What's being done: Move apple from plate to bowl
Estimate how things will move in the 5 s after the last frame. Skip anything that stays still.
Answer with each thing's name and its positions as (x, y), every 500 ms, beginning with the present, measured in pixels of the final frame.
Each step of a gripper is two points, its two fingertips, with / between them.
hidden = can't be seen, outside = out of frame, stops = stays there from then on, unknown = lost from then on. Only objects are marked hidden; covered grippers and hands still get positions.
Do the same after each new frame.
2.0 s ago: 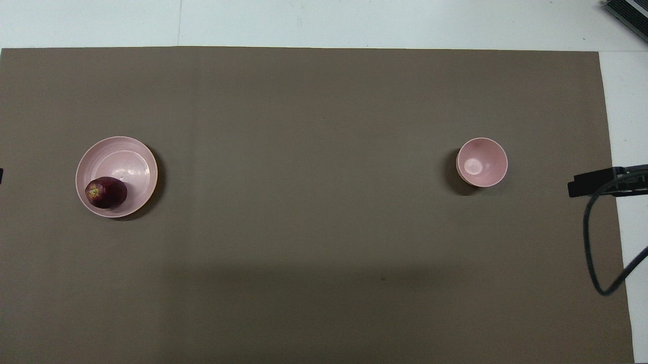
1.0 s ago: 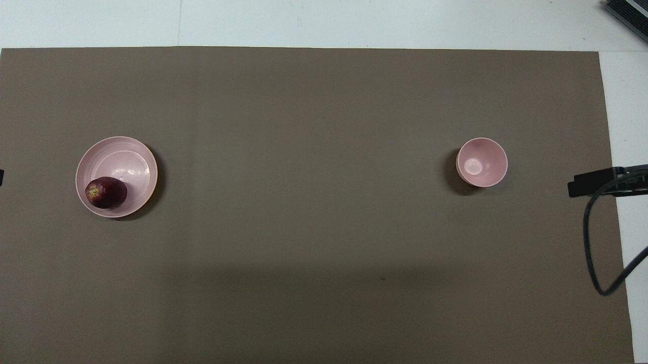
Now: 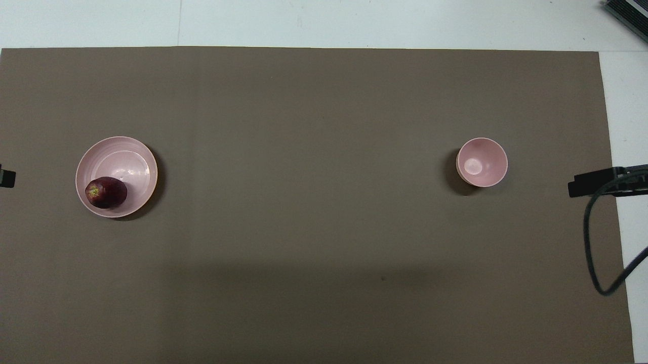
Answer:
dark red apple: (105, 192) (105, 192) (105, 192) (105, 192) (105, 192) (105, 191) (105, 187) (111, 172) (140, 161) (179, 160) (219, 157)
robot's left gripper: (8, 181)/outside (47, 178)/outside (80, 172)/(33, 170) (101, 171)/(63, 169) (116, 186)/(81, 184) (115, 188)/(89, 187) (115, 182)/(90, 181) (118, 168)/(93, 167) (144, 153)/(122, 154) (187, 151)/(167, 153) (218, 146)/(205, 153)
robot's right gripper: (633, 188)/(574, 190) (634, 189)/(574, 191) (634, 190)/(574, 192) (633, 190)/(574, 192) (633, 190)/(574, 192) (633, 190)/(574, 192) (636, 194)/(577, 196) (631, 190)/(571, 192) (546, 162)/(497, 157) (466, 160)/(424, 145) (408, 177)/(375, 145)

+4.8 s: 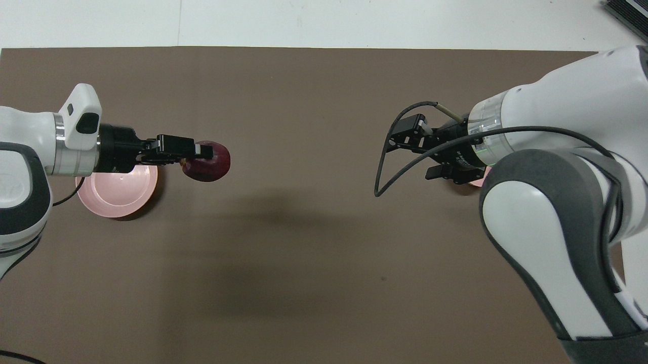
dark red apple: (206, 161) (239, 150) (282, 145) (300, 145) (303, 145) (303, 148) (303, 150) (304, 150) (311, 155) (354, 172) (408, 169)
robot's left gripper: (208, 152)/(192, 157) (238, 138)/(227, 148) (277, 131)/(265, 141) (299, 132)/(286, 142) (302, 133)/(288, 142) (303, 135)/(289, 144) (302, 137)/(288, 146) (301, 138)/(287, 147) (296, 133)/(277, 147) (256, 150)/(224, 150) (216, 164)/(179, 156)
robot's right gripper: (426, 173)/(388, 147) (384, 176)/(359, 134) (340, 162)/(331, 106) (318, 165)/(310, 109) (313, 175)/(303, 122) (314, 175)/(304, 123) (309, 170)/(301, 128) (309, 170)/(300, 129) (319, 173)/(308, 135) (368, 182)/(347, 153) (441, 170)/(412, 154)

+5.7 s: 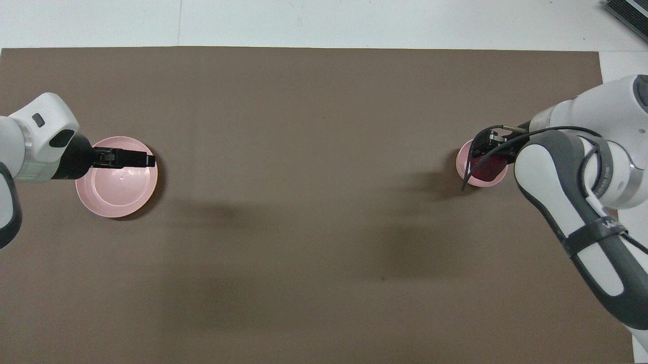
robot's left gripper: (151, 161)/(115, 160) (146, 159)/(106, 156) (100, 148)/(53, 142) (23, 175)/outside (23, 184)/outside (22, 185)/outside (15, 185)/outside (9, 186)/outside stops
robot's right gripper: (501, 160)/(474, 153) (499, 157)/(473, 150) (497, 156)/(471, 150) (496, 158)/(467, 151) (505, 149)/(470, 141) (550, 153)/(506, 148) (549, 167)/(499, 160) (601, 179)/(542, 170) (646, 198)/(580, 190) outside/(584, 195) (645, 202)/(582, 198)

